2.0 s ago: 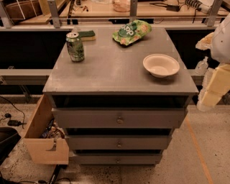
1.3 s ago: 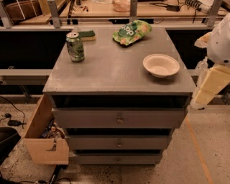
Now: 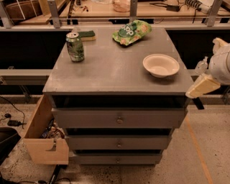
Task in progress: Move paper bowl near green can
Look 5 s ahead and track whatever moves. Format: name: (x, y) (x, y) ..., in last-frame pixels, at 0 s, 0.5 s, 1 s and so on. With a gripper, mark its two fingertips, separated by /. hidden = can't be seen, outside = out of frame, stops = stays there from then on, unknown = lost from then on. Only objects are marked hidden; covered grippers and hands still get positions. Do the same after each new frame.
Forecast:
white paper bowl: (161, 65) (161, 65) (161, 65) (161, 65) (161, 65) (161, 65) (161, 65) (165, 59) (169, 52) stops
robot gripper: (187, 95)/(215, 40) (184, 86)/(214, 30) (182, 77)/(214, 20) (173, 82)/(206, 29) (163, 84)/(197, 36) (158, 86)/(191, 41) (155, 87)/(188, 47) (157, 81)/(176, 56) (162, 71)/(170, 62) (165, 67)/(167, 65) (164, 67)/(167, 64)

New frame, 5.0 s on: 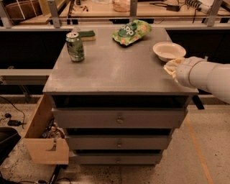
robot gripper: (164, 67)/(167, 64) (164, 67)/(166, 64) (161, 68)/(172, 54) (167, 58)/(173, 49) (170, 55)/(172, 47) (168, 56)/(173, 46) (167, 58)/(174, 45) (163, 63)/(177, 39) (159, 68)/(180, 32) (158, 69)/(180, 30) (160, 61)/(174, 37)

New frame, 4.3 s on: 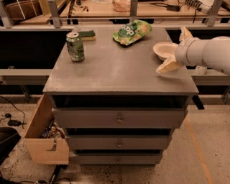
white paper bowl: (169, 52) (172, 50) (174, 49) (176, 48) stops
robot gripper: (157, 71)/(182, 28) (159, 64)/(176, 34) (161, 57)/(170, 41) (162, 51)/(164, 46) (162, 51)/(164, 47) (161, 51)/(163, 47) (161, 51)/(163, 47) (157, 58)/(167, 41) (155, 62)/(172, 34) (156, 63)/(177, 29) (162, 58)/(178, 28)

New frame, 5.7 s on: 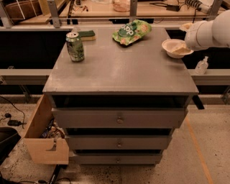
white paper bowl: (178, 49) (178, 49) (178, 49) (178, 49) (178, 49) (178, 49) (178, 49) (178, 46) (179, 44) stops
robot gripper: (171, 51)/(180, 28) (172, 62)/(189, 18) (174, 66)/(190, 19) (176, 67)/(191, 21) (177, 65)/(194, 20) (175, 64)/(195, 20) (174, 63)/(196, 21) (176, 55)/(188, 31) (179, 48)/(181, 43) stops

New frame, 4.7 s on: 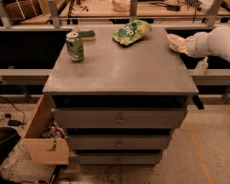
white paper bowl: (180, 44) (180, 43) (178, 36) (176, 27) (168, 24) (157, 25) (143, 31) (131, 41) (126, 49) (120, 52) (114, 49)
robot gripper: (178, 49)/(181, 44) (178, 48)/(180, 42) (177, 41)/(180, 35) (177, 31)/(179, 26) (171, 30)/(173, 24) (162, 32)/(164, 26) (149, 39)/(151, 32) (138, 48)/(140, 42) (132, 56)/(133, 50) (126, 60)/(126, 54) (120, 58)/(120, 52)

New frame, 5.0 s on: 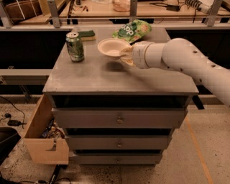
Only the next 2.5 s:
white paper bowl: (114, 49) (111, 49) (109, 50) (107, 52) (106, 55) (105, 57)
robot gripper: (120, 58)/(120, 52) (118, 59)/(118, 53) (116, 59)/(115, 53) (115, 60)/(113, 53) (114, 64)/(112, 50) (114, 66)/(111, 48)

